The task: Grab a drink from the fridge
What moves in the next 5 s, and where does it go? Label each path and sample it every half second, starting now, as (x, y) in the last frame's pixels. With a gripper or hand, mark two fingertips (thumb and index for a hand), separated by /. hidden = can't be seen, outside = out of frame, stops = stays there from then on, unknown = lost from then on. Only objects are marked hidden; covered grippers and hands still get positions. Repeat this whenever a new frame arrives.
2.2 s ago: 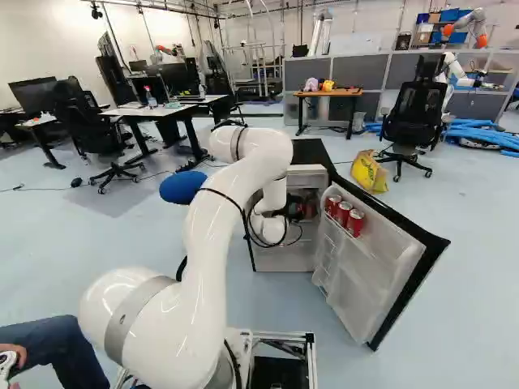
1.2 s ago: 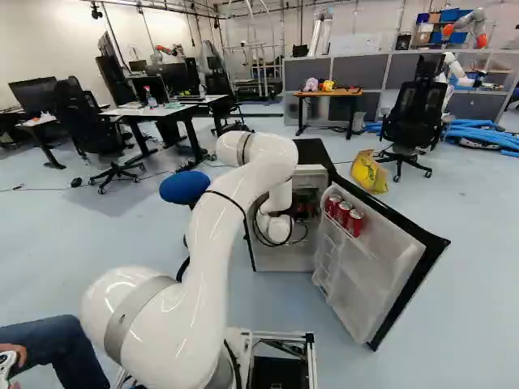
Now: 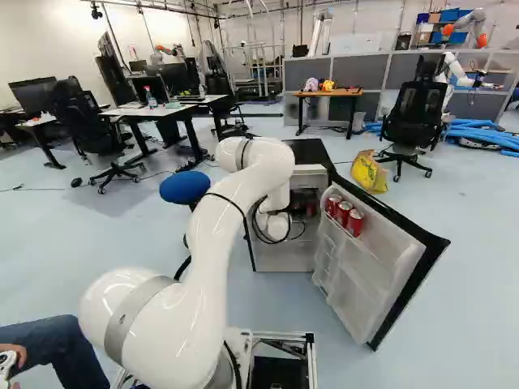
red soda can: (294, 206) (294, 206) (294, 206) (294, 206) (292, 206) (290, 208) (287, 209) (284, 210) (280, 211) (277, 211) (274, 208)
black gripper with orange fingertips: (285, 204)/(309, 209) (283, 204)/(305, 208) (287, 205)/(301, 208) (288, 205)/(300, 207) (286, 206)/(299, 208) (283, 206)/(296, 209) (280, 207)/(293, 209) (276, 208)/(291, 210) (272, 209)/(288, 211) (268, 209)/(285, 211) (266, 206)/(283, 208)

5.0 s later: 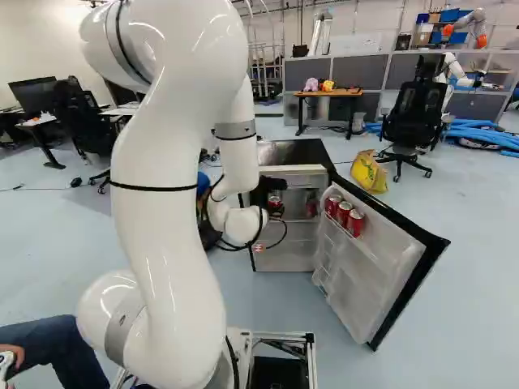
red soda can: (274, 208) (273, 203) (273, 199) (272, 194) (271, 186) (271, 179) (270, 172) (271, 166) (272, 159) (273, 157) (274, 155)
black gripper with orange fingertips: (266, 206)/(283, 208) (265, 200)/(283, 203) (264, 196)/(283, 198) (262, 191)/(282, 193) (261, 183)/(282, 185) (260, 175)/(281, 178) (260, 169)/(281, 171) (261, 163)/(281, 165) (262, 156)/(281, 158) (264, 153)/(283, 155) (266, 152)/(284, 153)
human hand: (2, 350)/(17, 368) (2, 350)/(17, 368) (1, 331)/(12, 345) (1, 320)/(8, 331) (2, 338)/(12, 355) (2, 350)/(13, 369) stops

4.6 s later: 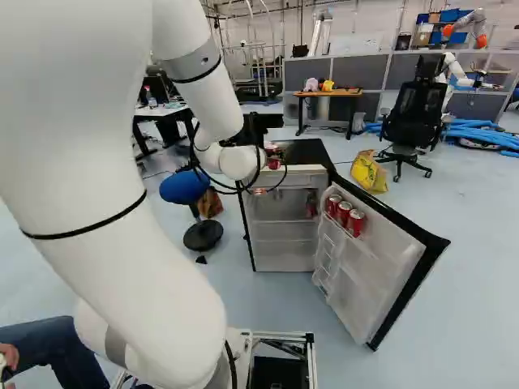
black gripper with orange fingertips: (264, 153)/(283, 155) (266, 151)/(284, 153) (268, 150)/(284, 152) (267, 149)/(285, 151) (263, 148)/(289, 151) (259, 148)/(291, 151) (261, 150)/(293, 153) (262, 151)/(296, 155) (274, 158)/(311, 164) (282, 162)/(323, 171) (292, 171)/(334, 180)

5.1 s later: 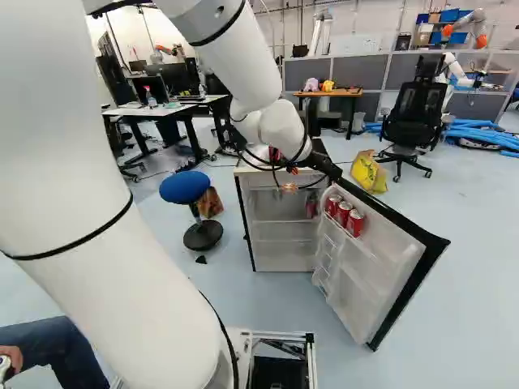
black gripper with orange fingertips: (294, 173)/(337, 182) (302, 177)/(344, 191) (311, 181)/(353, 199) (321, 186)/(364, 206) (338, 186)/(380, 206) (349, 184)/(392, 205) (360, 183)/(402, 204) (370, 181)/(412, 203) (374, 184)/(415, 205) (374, 189)/(413, 211) (370, 193)/(407, 216)

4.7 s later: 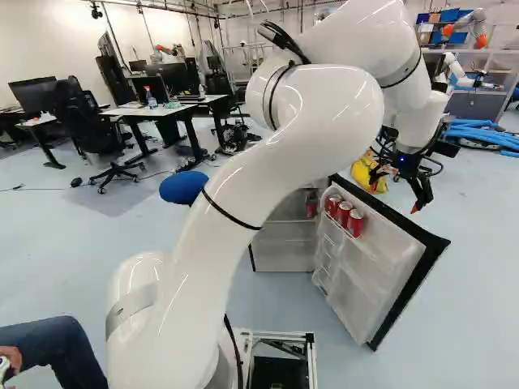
black mini fridge door with white lining: (373, 259) (369, 261) (361, 263) (344, 264) (330, 265) (321, 263) (311, 260) (303, 257) (297, 254) (293, 250) (290, 246)
black gripper with orange fingertips: (373, 192)/(411, 213) (367, 194)/(405, 217) (362, 197)/(399, 221) (358, 200)/(394, 224) (351, 206)/(388, 231) (342, 212)/(379, 240) (332, 216)/(367, 243) (320, 217)/(354, 245) (306, 219)/(340, 244) (292, 220)/(326, 243) (278, 219)/(313, 240)

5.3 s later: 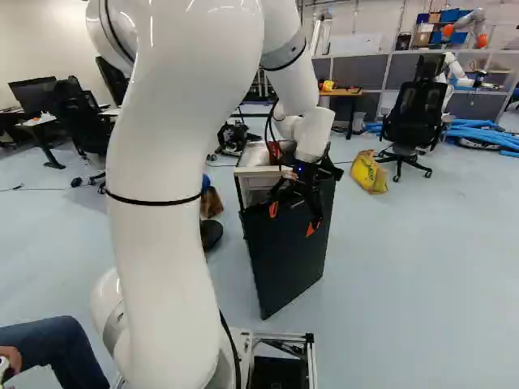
black mini fridge door with white lining: (288, 244) (287, 241) (286, 238) (285, 235) (284, 233) (284, 231) stops
black gripper with orange fingertips: (272, 218)/(306, 237) (268, 215)/(302, 232) (264, 212)/(298, 227) (261, 208)/(295, 222) (261, 205)/(294, 218) (260, 202)/(293, 214) (261, 200)/(293, 211) (262, 199)/(294, 209) (263, 198)/(295, 207) (261, 196)/(294, 205) (259, 195)/(291, 203)

